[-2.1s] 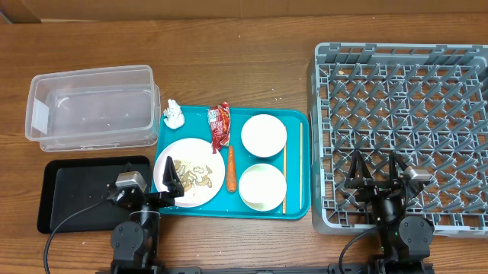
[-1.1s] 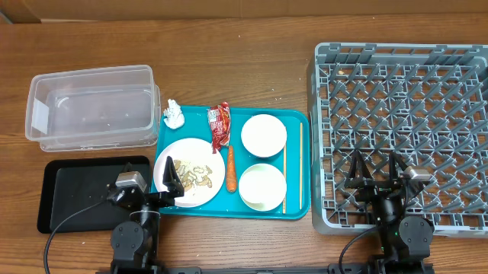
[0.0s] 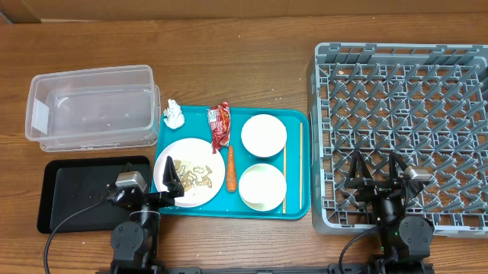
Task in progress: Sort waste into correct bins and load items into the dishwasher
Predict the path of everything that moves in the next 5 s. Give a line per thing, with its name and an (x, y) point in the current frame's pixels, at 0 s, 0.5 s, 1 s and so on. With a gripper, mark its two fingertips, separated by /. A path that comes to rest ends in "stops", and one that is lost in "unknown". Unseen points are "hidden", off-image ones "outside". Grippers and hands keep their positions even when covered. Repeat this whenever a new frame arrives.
robot's left gripper: (130, 164)/(168, 157) (130, 164)/(168, 157) (130, 164)/(169, 158) (131, 164)/(169, 158) (131, 164)/(169, 158) (130, 164)/(169, 158) (150, 161)/(186, 162) (168, 160)/(202, 170) (172, 148)/(206, 138) (223, 179)/(245, 180) (239, 178)/(245, 180)
robot's right gripper: (356, 152)/(391, 153) (357, 150)/(391, 150) (370, 156)/(410, 158) (340, 137)/(375, 141) (257, 182)/(293, 170) (249, 188)/(281, 177) (265, 170)/(299, 165) (272, 164)/(306, 162) (294, 145)/(329, 155) (307, 141)/(342, 155) (307, 143)/(343, 157)

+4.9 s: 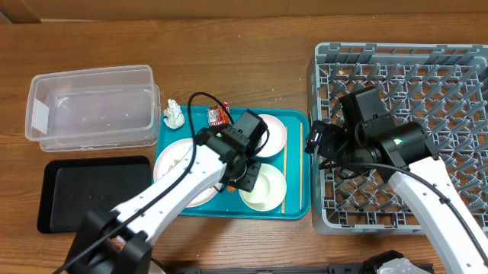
white cup: (262, 185) (264, 170) (239, 116) (242, 111) (244, 106) (246, 100) (287, 113) (335, 125) (383, 138) (370, 167) (356, 173)
robot's left gripper: (234, 177)/(250, 181) (250, 164)/(250, 164) (225, 119)/(225, 119) (240, 112)/(240, 112) (242, 110)/(242, 110) (236, 107)/(236, 107) (248, 116)/(248, 116) (233, 111)/(238, 96) (180, 116)/(195, 100) (88, 162)/(128, 135) (79, 163)/(120, 136)
robot's right gripper: (307, 143)/(343, 157) (307, 143)/(343, 157) (273, 138)/(300, 139) (259, 130)/(270, 117) (260, 125)/(271, 110) (257, 125)/(271, 112) (258, 125)/(261, 105) (269, 125)/(278, 112) (380, 140)/(401, 153) (362, 161)/(385, 172) (348, 171)/(374, 180)

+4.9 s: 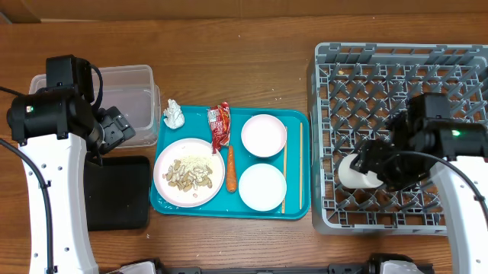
white cup: (360, 171) (339, 181) stops
pink bowl: (264, 135) (264, 135) (264, 135) (264, 135) (264, 135) (305, 111) (347, 86) (404, 79) (417, 81) (418, 91) (413, 91)
robot's right gripper: (352, 168)/(376, 177) (342, 160)/(372, 171) (280, 155)/(307, 152) (275, 133)/(299, 136) (275, 132)/(290, 133) (285, 135)/(285, 135) (366, 90)/(366, 90) (430, 89)/(430, 90) (426, 88)/(426, 88) (428, 97)/(428, 98) (414, 97)/(414, 97)

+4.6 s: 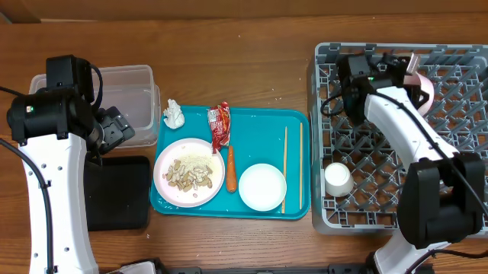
pink bowl: (418, 94) (412, 90) (406, 87) (408, 89) (380, 103) (375, 107) hidden (375, 107) stops
white bowl: (262, 187) (262, 187) (262, 187) (262, 187) (262, 187) (262, 187) (262, 187) (266, 167) (274, 117) (388, 88) (442, 84)
robot's right gripper: (428, 100)/(428, 100) (409, 96)/(409, 96) (416, 89)/(416, 89) (423, 95)/(423, 95) (376, 107)/(395, 101) (328, 102)/(368, 100) (270, 157)/(298, 151) (276, 182)/(286, 177) (288, 127)/(288, 127) (434, 82)/(434, 82) (457, 90)/(457, 91)

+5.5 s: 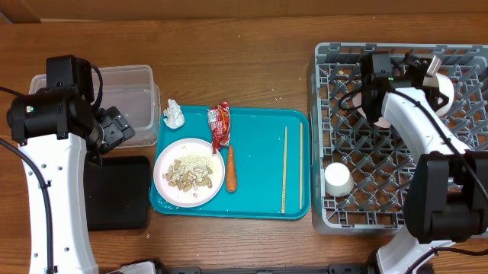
white bowl: (437, 94) (406, 98) (400, 118) stops
wooden chopstick: (284, 170) (284, 170) (284, 170) (284, 170) (285, 170) (285, 170) (300, 148) (319, 119) (334, 99) (332, 117) (332, 124)
robot's right gripper: (447, 103)/(447, 103) (398, 102)/(418, 101) (369, 98)/(403, 96) (309, 130)/(349, 130) (284, 159)/(306, 160) (283, 184)/(300, 183) (294, 181)/(295, 181) (303, 142)/(303, 142) (333, 111)/(333, 111) (300, 130)/(317, 127) (289, 151)/(306, 148)

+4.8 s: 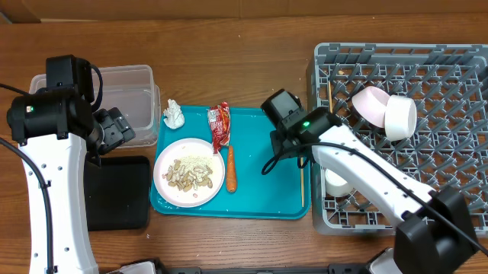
wooden chopstick: (301, 164) (301, 164) (301, 164) (301, 164) (299, 164) (290, 170) (314, 134) (333, 105) (333, 115) (332, 123) (332, 123)
robot's right gripper: (284, 146)/(301, 142) (289, 150)/(307, 148) (289, 155)/(296, 153) (291, 152)/(305, 148) (287, 151)/(300, 149) (287, 156)/(287, 155) (287, 143)/(287, 143) (342, 80)/(342, 80) (328, 88)/(344, 88) (378, 94)/(423, 99) (404, 104)/(462, 119)

